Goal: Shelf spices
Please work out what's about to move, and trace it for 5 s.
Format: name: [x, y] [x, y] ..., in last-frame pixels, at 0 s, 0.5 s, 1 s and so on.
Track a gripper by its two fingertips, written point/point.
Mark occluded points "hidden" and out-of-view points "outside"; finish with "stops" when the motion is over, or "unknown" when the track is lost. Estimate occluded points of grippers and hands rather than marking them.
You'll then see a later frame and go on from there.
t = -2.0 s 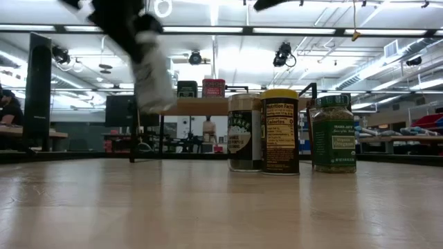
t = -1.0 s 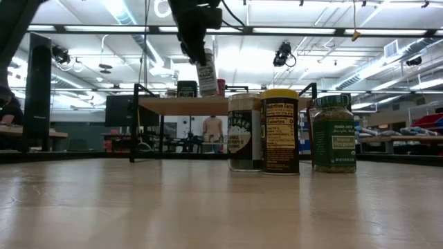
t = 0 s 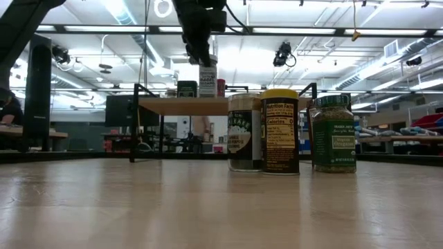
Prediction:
white bagel seasoning jar: [208, 76] [209, 77] [209, 77] [210, 77] [210, 77] [225, 77] [233, 77] [233, 77] [233, 77] [234, 78] [237, 80]
robot's left gripper: [207, 72]/[207, 66] [211, 61]/[212, 55] [199, 36]/[200, 33] [190, 66]/[190, 66] [197, 84]/[197, 84] [213, 86]/[213, 86] [220, 78]/[220, 78] [203, 39]/[203, 39] [171, 2]/[171, 2] [152, 7]/[152, 7] [149, 24]/[149, 24]
robot's right gripper: outside outside outside outside outside outside outside [240, 21]/[241, 21] [226, 63]/[226, 63] [227, 92]/[227, 92] [232, 94]/[232, 94]

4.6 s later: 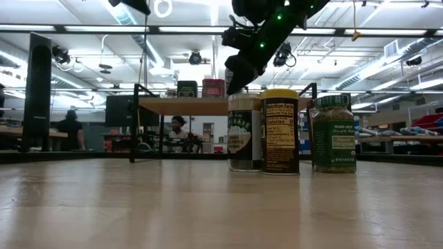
white bagel seasoning jar: [234, 78] [237, 80] [241, 82] [241, 84] stops
robot's left gripper: [150, 14]/[150, 14] [150, 30]/[150, 30] [158, 48]/[158, 48] stops
robot's right gripper: [228, 92]/[228, 92] [233, 94]/[233, 94] [236, 97]/[236, 97] [242, 99]/[242, 99] [254, 101]/[254, 101] [251, 97]/[251, 97] [249, 95]/[249, 95] [244, 91]/[244, 91] [239, 89]/[239, 89] [243, 92]/[243, 92] [244, 94]/[244, 94]

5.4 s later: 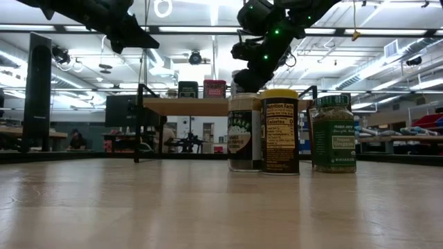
robot's left gripper: [159, 46]/[159, 46] [159, 46]/[159, 46] [159, 46]/[159, 46] [159, 46]/[159, 46] [159, 47]/[159, 47] [162, 42]/[162, 42] [187, 41]/[187, 41] [200, 31]/[200, 31] [200, 36]/[200, 36] stops
robot's right gripper: [244, 95]/[244, 95] [236, 89]/[236, 89] [235, 86]/[235, 86] [224, 79]/[224, 79] [219, 70]/[219, 70] outside outside [333, 18]/[333, 18] [346, 28]/[346, 28] [306, 12]/[306, 12] [300, 13]/[300, 14]

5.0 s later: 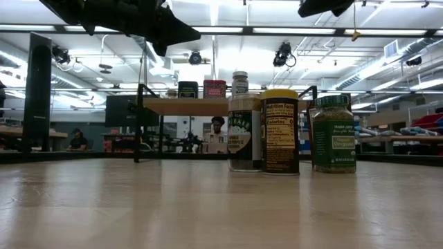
robot's right gripper: [300, 13]/[300, 14] [294, 15]/[285, 36] [283, 85]/[279, 94] [277, 96]/[276, 106] [279, 97]/[277, 107] [282, 66]/[281, 78] [342, 78]/[326, 84] [343, 91]/[327, 97] [333, 93]/[320, 99] [331, 98]/[319, 105] [339, 116]/[326, 119]

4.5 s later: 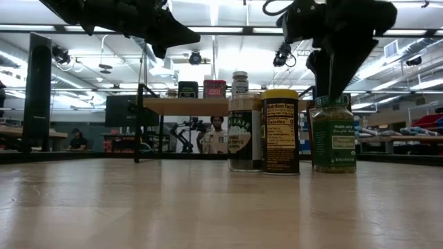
green oregano jar: [334, 134] [333, 134] [332, 134] [311, 102] [277, 48] [270, 65] [265, 76] [263, 81] stops
robot's right gripper: [331, 98]/[319, 105] [339, 116]/[326, 119] [335, 115]/[326, 118] [326, 99]/[319, 103] [281, 27]/[281, 33] [272, 55]/[274, 58] [263, 73]/[265, 75] [264, 68]/[265, 71] [262, 65]/[263, 68] [261, 58]/[261, 61] [265, 53]/[265, 54]

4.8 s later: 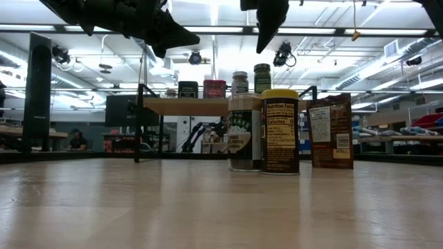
green oregano jar: [262, 82] [261, 83] [260, 83] [260, 83] [260, 84] [260, 85] [261, 86] [258, 87] [259, 94] stops
robot's left gripper: [199, 40]/[199, 40] [199, 40]/[199, 40] [199, 40]/[199, 40] [199, 41]/[199, 41] [199, 41]/[199, 41] [199, 41]/[199, 41] [199, 41]/[199, 41] [199, 41]/[199, 41] [199, 41]/[199, 41] [198, 45]/[198, 45] [196, 60]/[200, 57]
robot's right gripper: [258, 52]/[258, 54] [267, 58]/[267, 58] [267, 82]/[267, 82] [261, 91]/[261, 91] [260, 92]/[260, 92] [262, 93]/[262, 93] [265, 95]/[265, 95] [263, 94]/[263, 94] [263, 88]/[263, 88] [275, 25]/[275, 25] outside

